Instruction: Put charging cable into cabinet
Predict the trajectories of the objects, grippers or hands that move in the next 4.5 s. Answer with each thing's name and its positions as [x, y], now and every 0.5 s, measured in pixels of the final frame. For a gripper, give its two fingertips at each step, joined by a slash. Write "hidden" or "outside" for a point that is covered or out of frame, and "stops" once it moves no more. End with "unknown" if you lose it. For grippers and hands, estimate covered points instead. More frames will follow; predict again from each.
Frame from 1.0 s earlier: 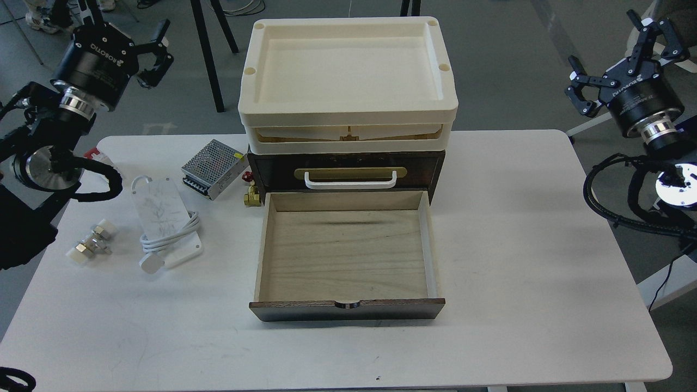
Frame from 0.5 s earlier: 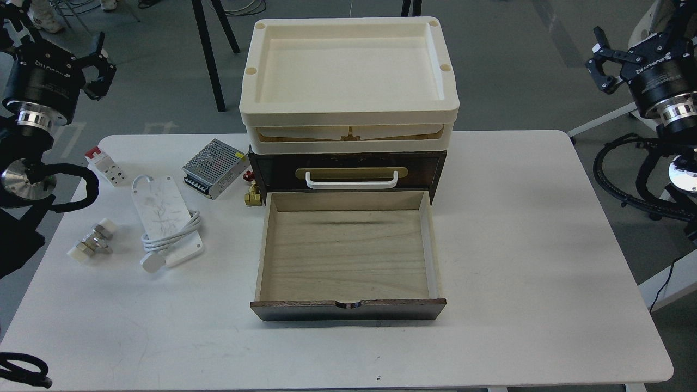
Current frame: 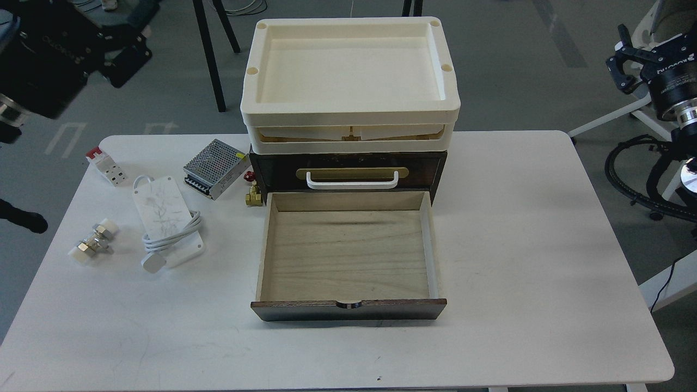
white power strip with wrapped cable: [168, 224] [168, 224] [168, 224] [168, 224] [170, 220] [191, 216] [247, 224] [286, 233] [320, 236] [343, 262]
robot's left gripper: outside/[168, 21] [168, 236]/[136, 210] [190, 240]/[163, 216] [194, 237]/[174, 219] [182, 225]/[181, 224] [136, 184]/[135, 183] [247, 219]/[246, 218] [282, 219]/[281, 218] [321, 226]/[305, 217] [287, 171]/[270, 174]
robot's right gripper: outside/[628, 28] outside/[634, 62] outside/[636, 65] outside/[639, 66] outside/[639, 72] outside/[643, 73] outside/[645, 82] outside/[644, 91] stops

